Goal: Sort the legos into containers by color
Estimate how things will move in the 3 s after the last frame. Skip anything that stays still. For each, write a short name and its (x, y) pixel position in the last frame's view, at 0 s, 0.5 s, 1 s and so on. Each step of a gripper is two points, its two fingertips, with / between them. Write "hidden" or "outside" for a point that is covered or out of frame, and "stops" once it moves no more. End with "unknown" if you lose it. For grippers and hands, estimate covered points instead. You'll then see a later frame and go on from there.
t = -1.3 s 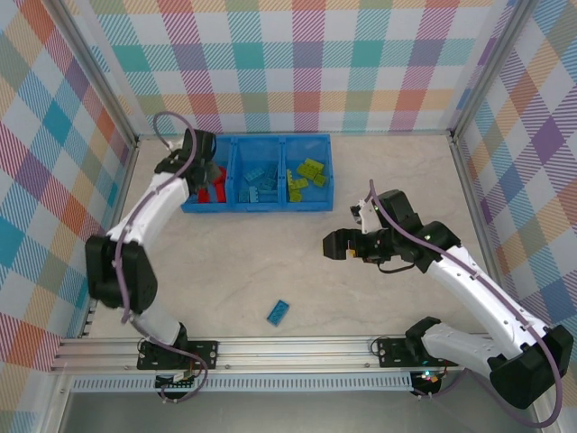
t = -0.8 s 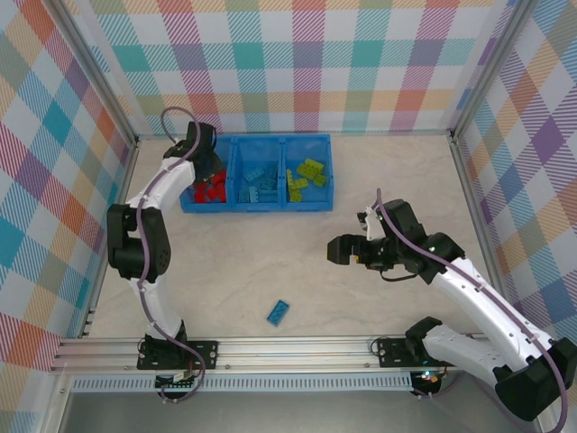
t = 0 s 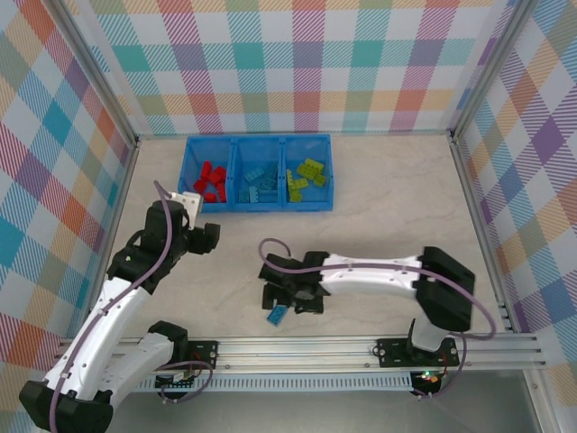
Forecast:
blue lego brick: (278, 312) (280, 315) (312, 292) hidden (265, 192) stops
robot's left gripper: (184, 220)/(212, 226) (186, 218)/(220, 228) (204, 225)/(233, 247) (237, 255)/(251, 287) (215, 244)/(245, 257) (188, 241)/(223, 242) (170, 240)/(205, 237)
robot's right gripper: (272, 303)/(306, 306) (276, 308)/(296, 312) (309, 286)/(318, 289) (280, 198)/(289, 197) (251, 173)/(267, 168) (285, 186)/(302, 180) (383, 214)/(416, 218)

